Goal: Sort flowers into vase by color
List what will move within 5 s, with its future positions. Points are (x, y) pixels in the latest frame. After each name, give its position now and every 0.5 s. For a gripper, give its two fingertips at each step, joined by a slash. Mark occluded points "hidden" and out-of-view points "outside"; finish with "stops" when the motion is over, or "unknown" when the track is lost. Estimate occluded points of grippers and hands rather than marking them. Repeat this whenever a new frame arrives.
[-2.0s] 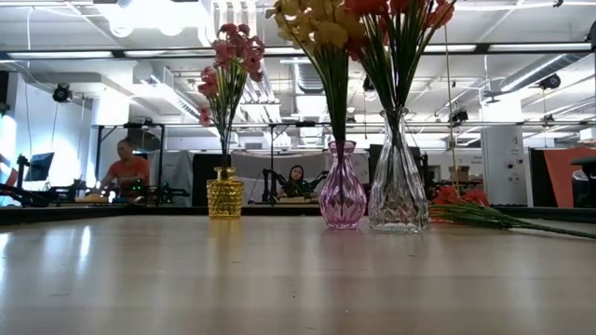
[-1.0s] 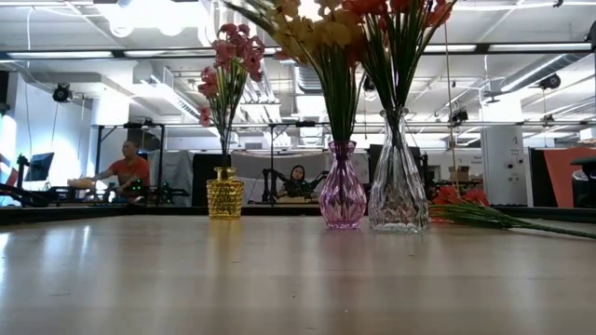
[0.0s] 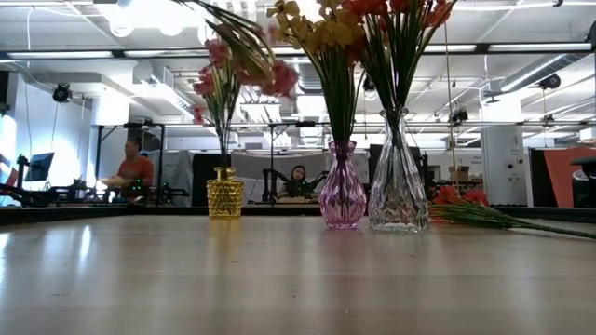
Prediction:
pink flower bunch: (245, 45) (244, 39) (272, 11) hidden hidden hidden hidden hidden hidden hidden hidden

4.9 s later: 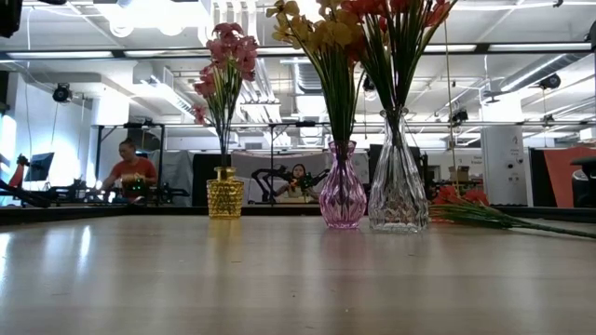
pink flower bunch: hidden hidden hidden (170, 10) (270, 27) (246, 25) (222, 23) (221, 23) (189, 18) (167, 24) (174, 34)

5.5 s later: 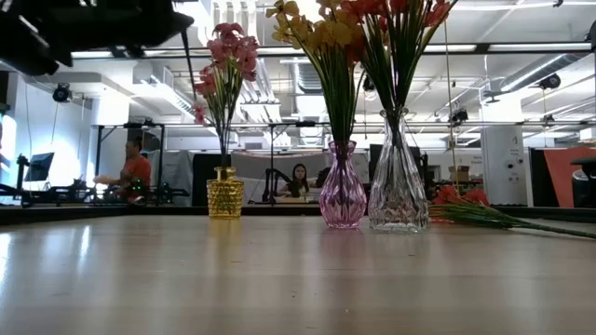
pink flower bunch: (186, 45) (197, 47) (202, 45) (210, 51) (216, 60) (217, 67) (217, 77) (213, 92) (206, 95) stops
pink flower bunch: (225, 86) (225, 86) (225, 86) (225, 86) (226, 86) (226, 86) (227, 86) (234, 88) (247, 89) stops
robot's left gripper: (194, 20)/(194, 20) (210, 61)/(210, 61) (219, 82)/(219, 82) (230, 97)/(230, 97) (234, 106)/(234, 106) (235, 113)/(235, 113) (235, 114)/(235, 114) (233, 118)/(237, 116) (231, 124)/(236, 121) (223, 136)/(229, 132) (212, 145)/(219, 142)

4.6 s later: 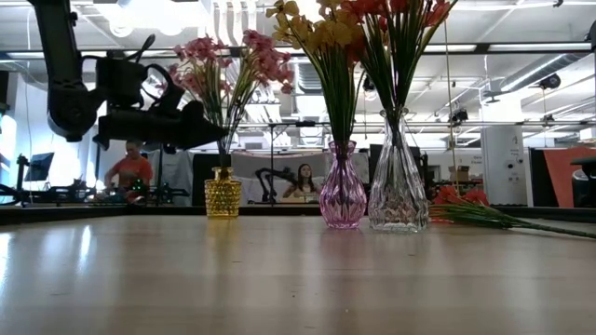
red flower bunch: (486, 213) (486, 213) (486, 213) (486, 213) (486, 213) (486, 213) (486, 213) (486, 213) (483, 212) (476, 196) (462, 119)
robot's left gripper: (222, 137)/(228, 134) (210, 144)/(217, 141) (207, 146)/(211, 139) (209, 100)/(207, 89) (206, 79)/(194, 63) (226, 67)/(216, 52) (235, 66)/(225, 51) stops
robot's right gripper: outside outside outside outside outside (559, 179)/(581, 174) (514, 197)/(534, 190) (505, 222)/(525, 214) (495, 238)/(512, 234) (501, 233)/(502, 233) (473, 150)/(474, 150)

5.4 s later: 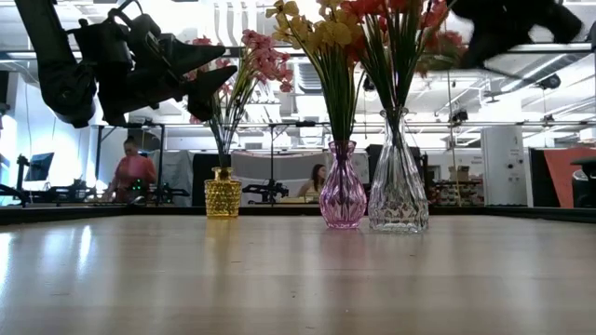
red flower bunch: (452, 57) (442, 6) hidden hidden hidden hidden hidden hidden hidden hidden hidden
robot's left gripper: (235, 67)/(226, 52) (235, 68)/(226, 52) (235, 68)/(226, 52) (235, 69)/(226, 53) (235, 69)/(226, 52) (235, 69)/(226, 53) (227, 38)/(212, 20) outside outside outside outside
robot's right gripper: (465, 77)/(465, 77) (430, 4)/(430, 4) outside outside outside outside outside outside outside outside outside

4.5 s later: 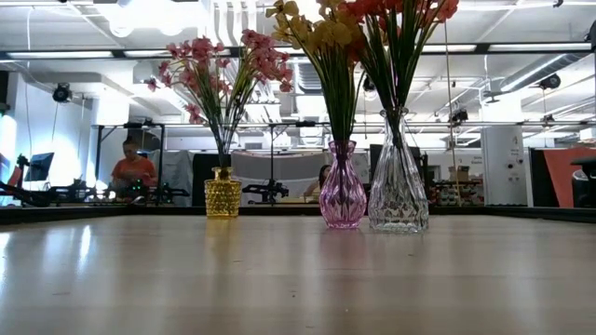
red flower bunch: hidden hidden hidden hidden hidden hidden hidden hidden hidden (361, 19) (390, 22)
robot's left gripper: outside outside outside outside outside outside outside outside outside (194, 30)/(189, 29) (182, 6)/outside

